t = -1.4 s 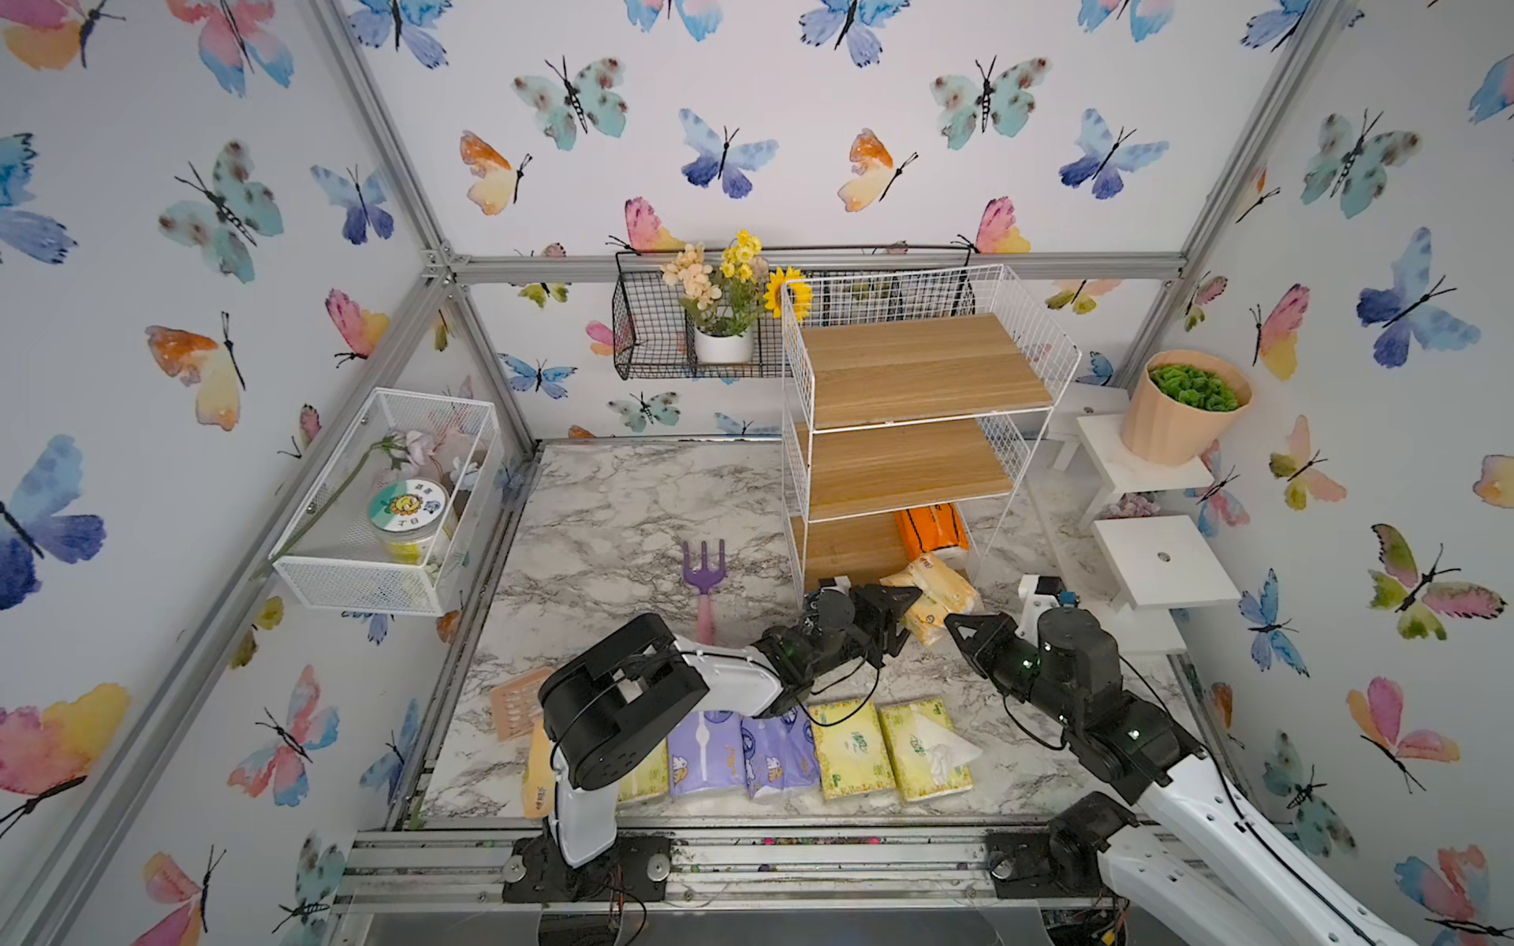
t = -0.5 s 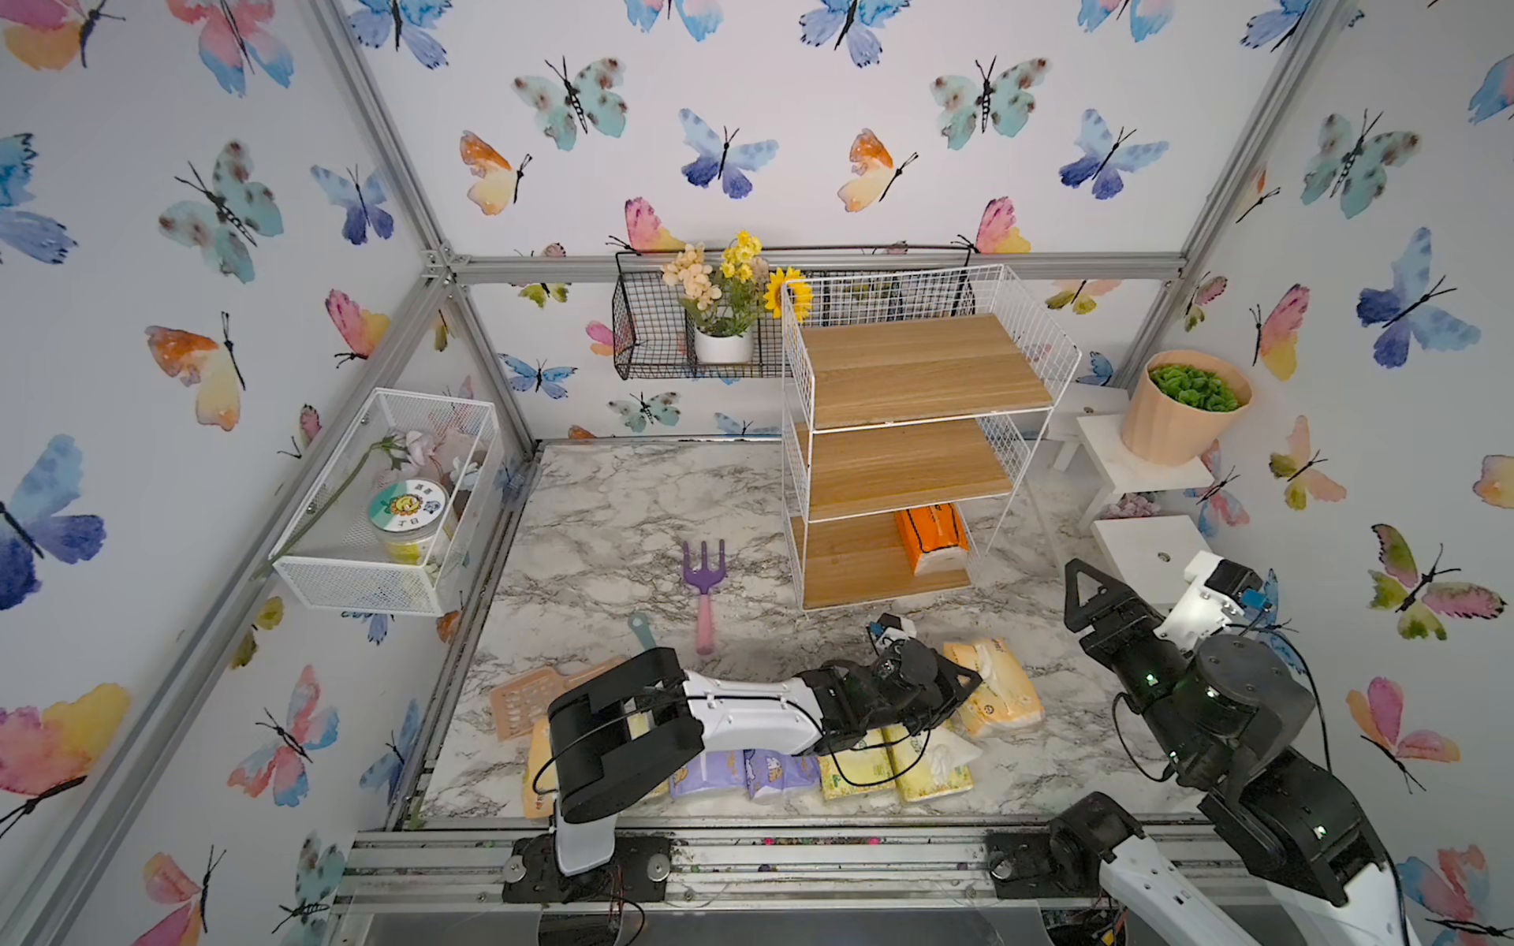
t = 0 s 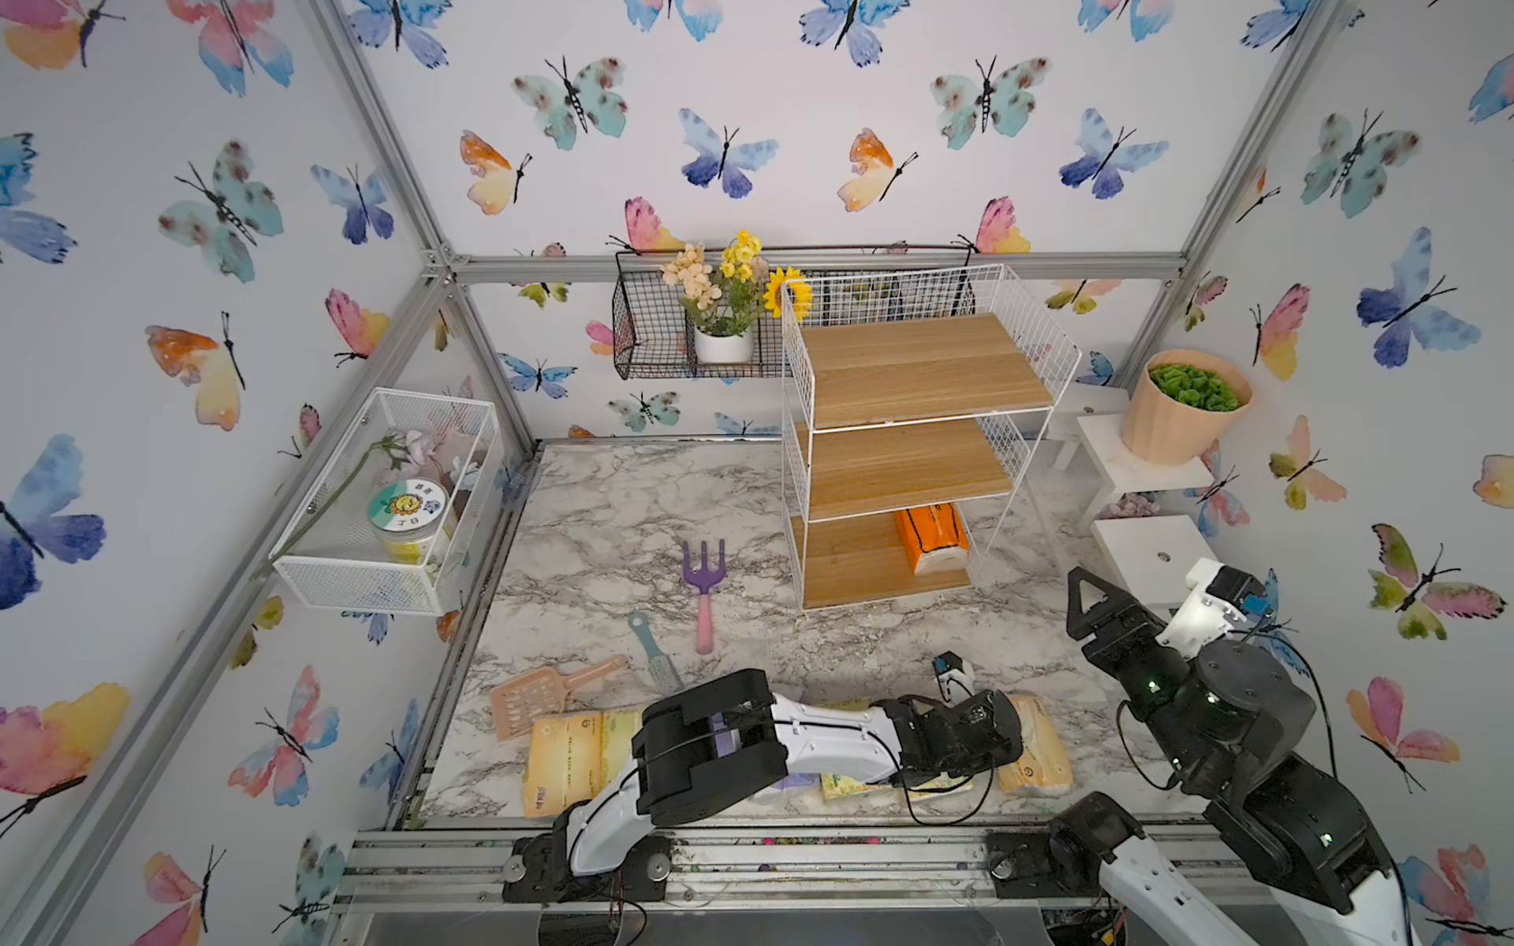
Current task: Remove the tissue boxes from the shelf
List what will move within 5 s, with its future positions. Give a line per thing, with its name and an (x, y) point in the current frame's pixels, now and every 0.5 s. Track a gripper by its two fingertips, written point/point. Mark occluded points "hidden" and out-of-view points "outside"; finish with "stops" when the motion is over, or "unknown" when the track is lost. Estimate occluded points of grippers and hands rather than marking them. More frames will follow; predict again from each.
robot's left gripper: (1005, 737)/(1018, 732) (968, 731)/(1006, 717) (910, 649)/(949, 629) (780, 645)/(810, 621) (739, 663)/(764, 639) (732, 672)/(755, 646) (733, 673)/(756, 647) (742, 675)/(764, 648) (755, 676)/(777, 649) stops
robot's right gripper: (1075, 572)/(1103, 594) (1067, 580)/(1097, 602) (987, 600)/(1015, 622) (933, 590)/(952, 616) (923, 538)/(937, 564) (922, 547)/(928, 560) (929, 543)/(929, 543) (938, 568)/(938, 568) (941, 581)/(957, 607) (955, 558)/(969, 585) (958, 557)/(962, 567)

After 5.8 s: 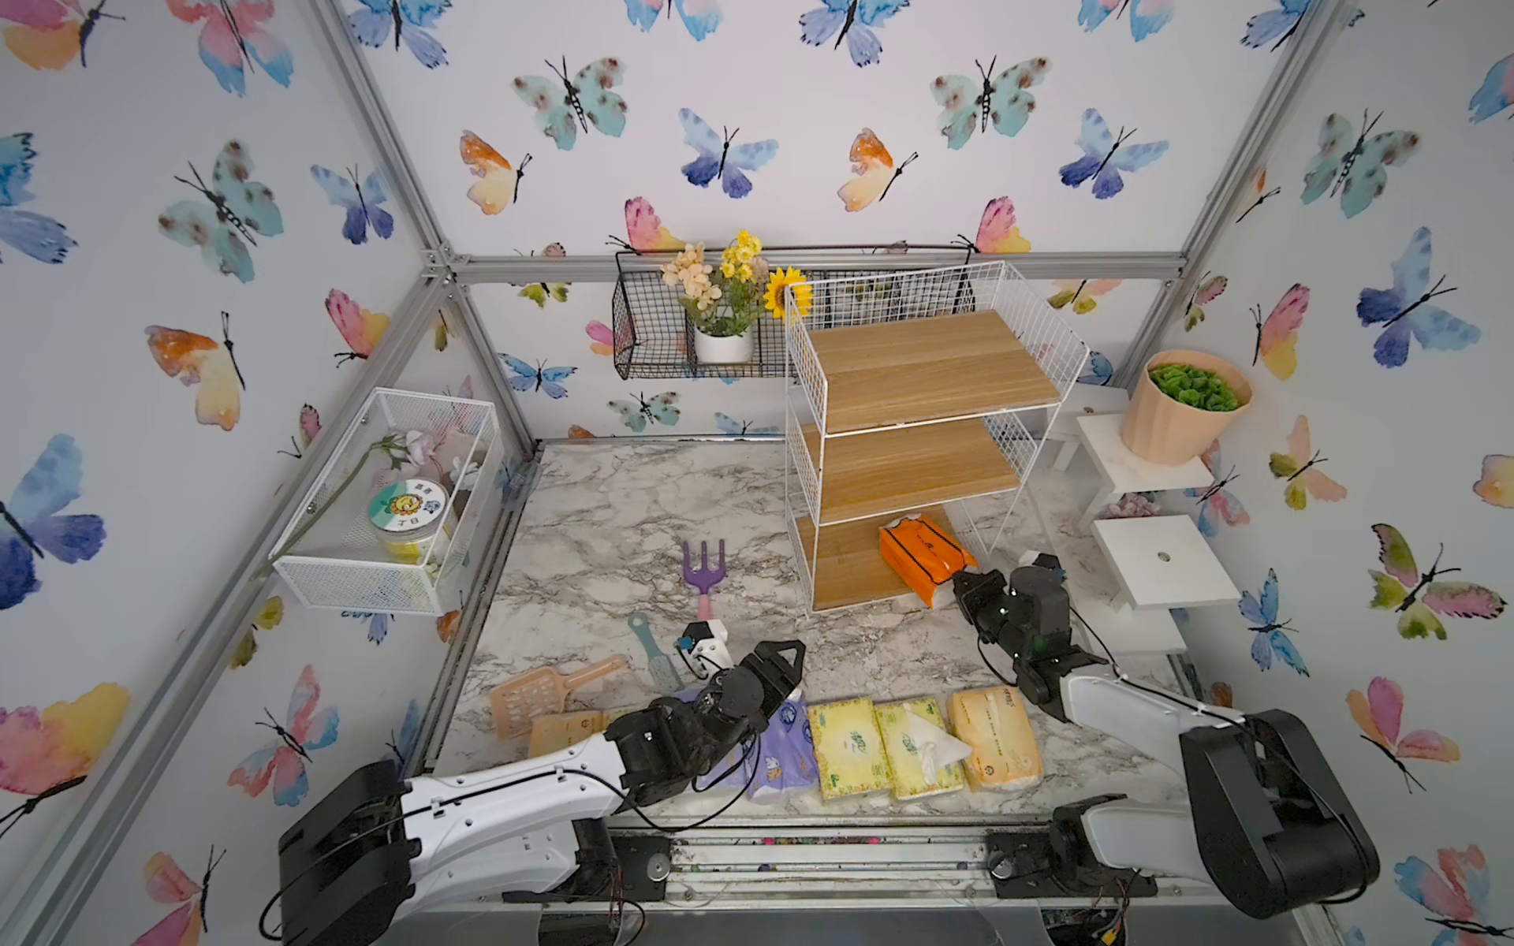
bright orange tissue pack: (925, 558) (927, 605) (926, 617) (924, 626) (917, 635) (919, 642) (943, 650) (963, 657) stops
robot's left gripper: (781, 674)/(803, 646) (836, 683)/(860, 651) (868, 672)/(894, 641) (873, 669)/(903, 645) (872, 647)/(901, 628) (883, 650)/(897, 642) (916, 649)/(917, 648) (912, 655)/(942, 647) (732, 603)/(782, 574) (568, 593)/(627, 564) (550, 595)/(611, 576)
robot's right gripper: (955, 569)/(955, 569) (964, 622)/(964, 622) (962, 612)/(984, 637) (955, 588)/(990, 607) (936, 611)/(952, 617) (938, 626)/(953, 633) (979, 610)/(1003, 622) (989, 605)/(1020, 623) (1030, 566)/(1074, 591) (1008, 571)/(1065, 582) (1003, 571)/(1063, 579)

